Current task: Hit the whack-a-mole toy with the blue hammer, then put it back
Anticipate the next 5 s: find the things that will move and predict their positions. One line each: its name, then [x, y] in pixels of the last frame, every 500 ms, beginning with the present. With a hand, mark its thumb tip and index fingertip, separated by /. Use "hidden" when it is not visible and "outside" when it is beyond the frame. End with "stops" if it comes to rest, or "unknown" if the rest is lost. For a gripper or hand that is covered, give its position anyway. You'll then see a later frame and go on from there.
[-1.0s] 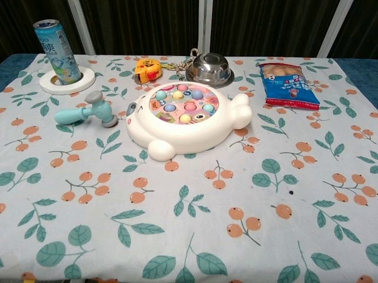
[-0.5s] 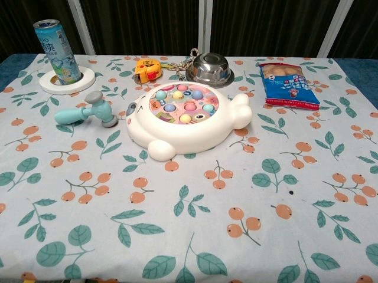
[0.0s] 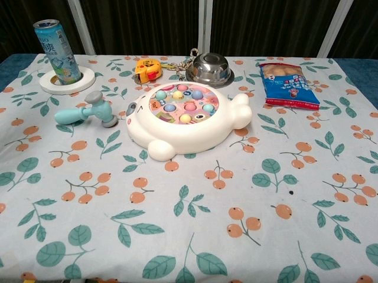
blue toy hammer: [89, 112] [89, 112] [89, 112] [89, 112] [89, 112] [89, 112] [89, 112] [88, 111] [89, 100] [113, 73] [138, 79]
left robot hand: outside [54, 109]/[71, 82] [79, 118]/[87, 98] [87, 120]/[90, 102] [88, 120]/[90, 106] [90, 117]/[90, 106] [92, 118]/[90, 106] [92, 116]/[89, 106] [93, 105]/[90, 94] [115, 80]/[113, 68] [141, 86]/[141, 74]

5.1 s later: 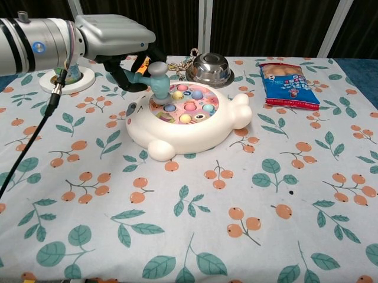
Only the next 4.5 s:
blue toy hammer: [144, 80] [152, 83] [149, 75] [144, 70] [104, 85] [85, 106] [80, 112] stops
left robot hand: [146, 87]/[146, 75] [157, 89]/[156, 77] [154, 80]/[151, 69] [148, 75]/[146, 65] [108, 91]/[105, 80] [89, 111]/[86, 101] [84, 117]/[82, 107] [82, 123]/[82, 108] [78, 124]/[81, 106] [76, 120]/[81, 103]

